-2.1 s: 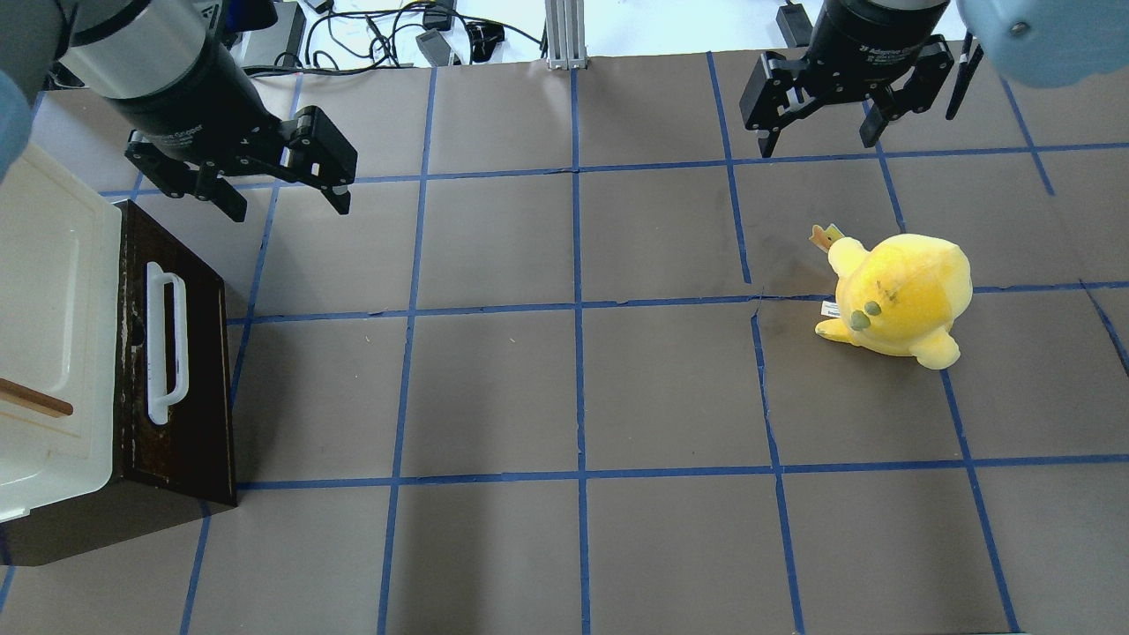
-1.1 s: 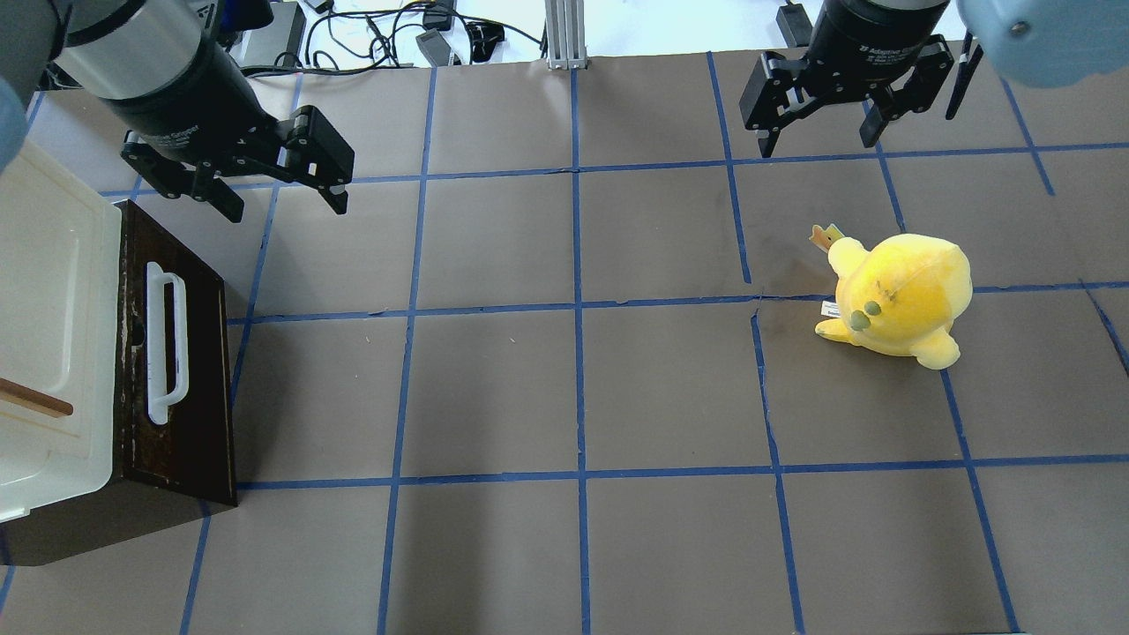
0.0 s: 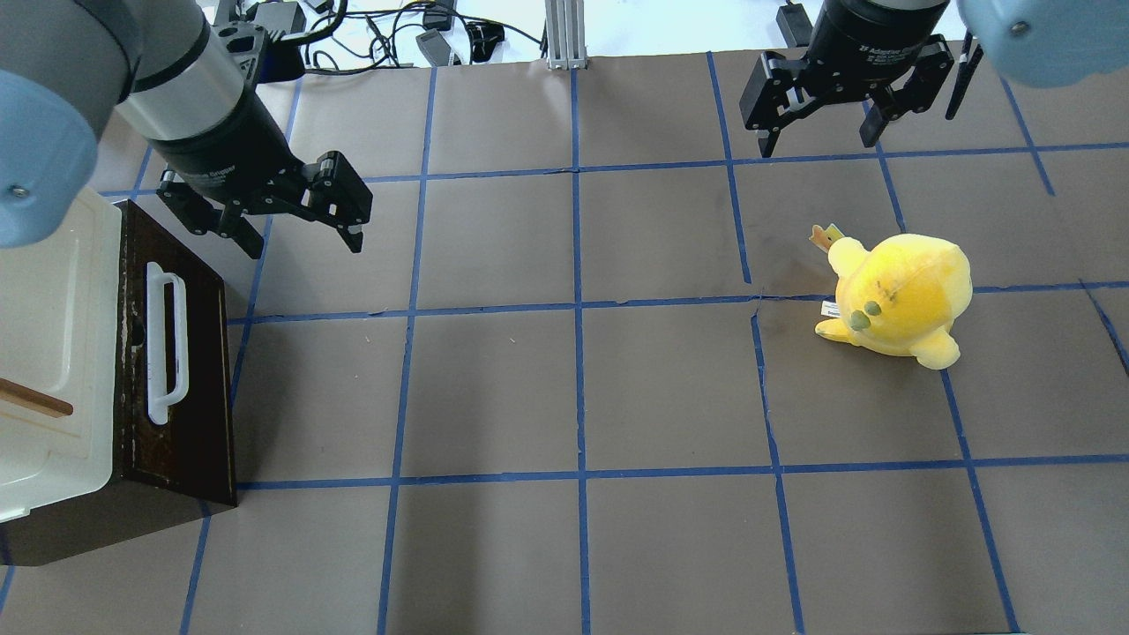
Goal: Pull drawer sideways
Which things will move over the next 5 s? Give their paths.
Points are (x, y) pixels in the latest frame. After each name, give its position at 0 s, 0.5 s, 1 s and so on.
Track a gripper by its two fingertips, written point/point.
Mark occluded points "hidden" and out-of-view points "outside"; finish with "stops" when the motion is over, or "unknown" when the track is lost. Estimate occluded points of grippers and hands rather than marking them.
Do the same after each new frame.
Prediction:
robot's left gripper: (266, 251)/(356, 244) (262, 310)/(347, 309) (244, 350)/(327, 346) (218, 355)/(297, 358) (192, 347)/(268, 361) (166, 339)/(239, 362) (162, 344)/(231, 371) (161, 342)/(226, 371) (161, 341)/(219, 367) (154, 335)/(205, 358) (158, 339)/(194, 356)

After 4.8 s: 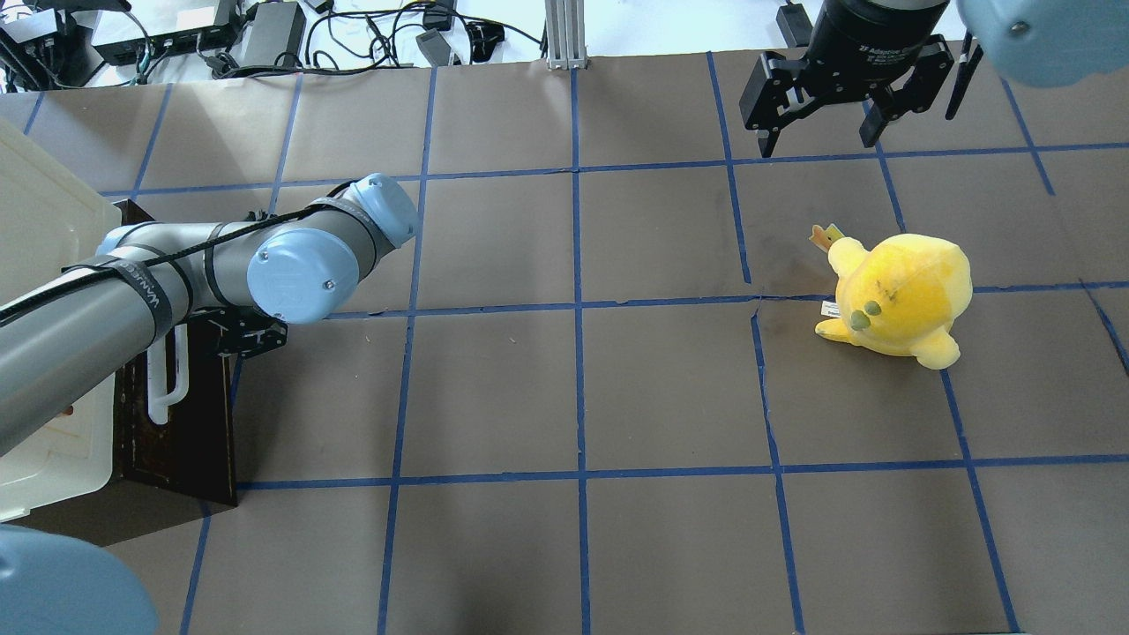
dark wooden drawer with white handle: (159, 351) (159, 351) (159, 351) (159, 351) (161, 351) (168, 350) (181, 348) (188, 347) stops
robot's left gripper: (154, 335)/(199, 357) (159, 340)/(195, 358) (150, 335)/(185, 355) (161, 341)/(177, 351) (164, 341)/(180, 351) (183, 338)/(199, 348) (208, 331)/(222, 341) (224, 329)/(239, 339) (225, 322)/(247, 338) (219, 289)/(284, 330) (222, 261)/(310, 298)

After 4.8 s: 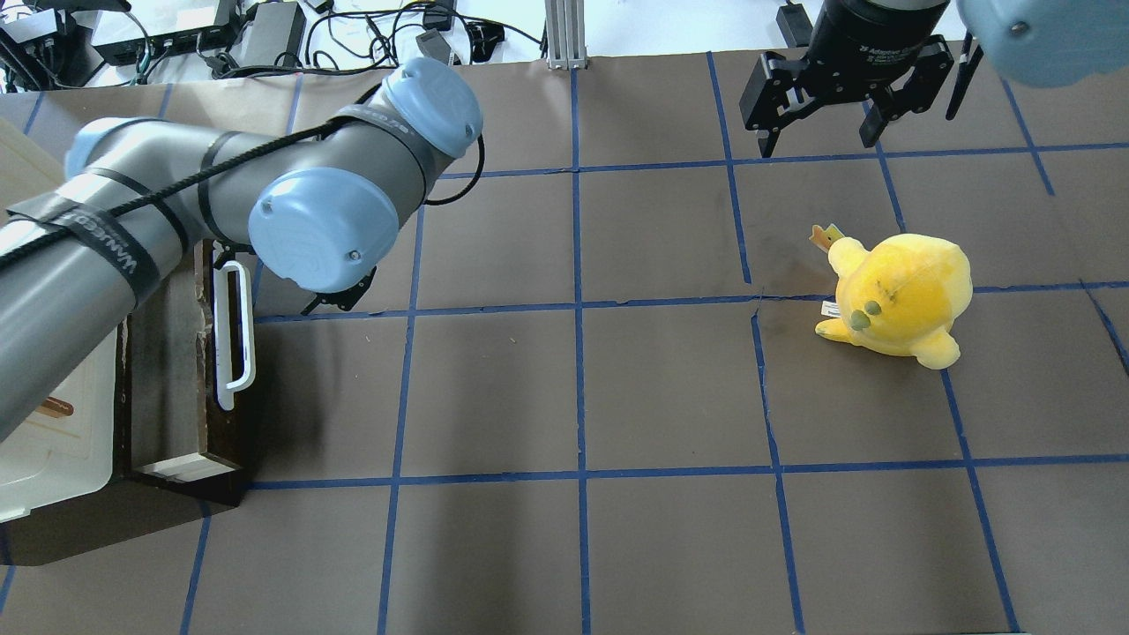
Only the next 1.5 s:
robot's left gripper: (224, 267)/(301, 308) (214, 260)/(313, 292) (224, 272)/(326, 279) (222, 243)/(320, 235)

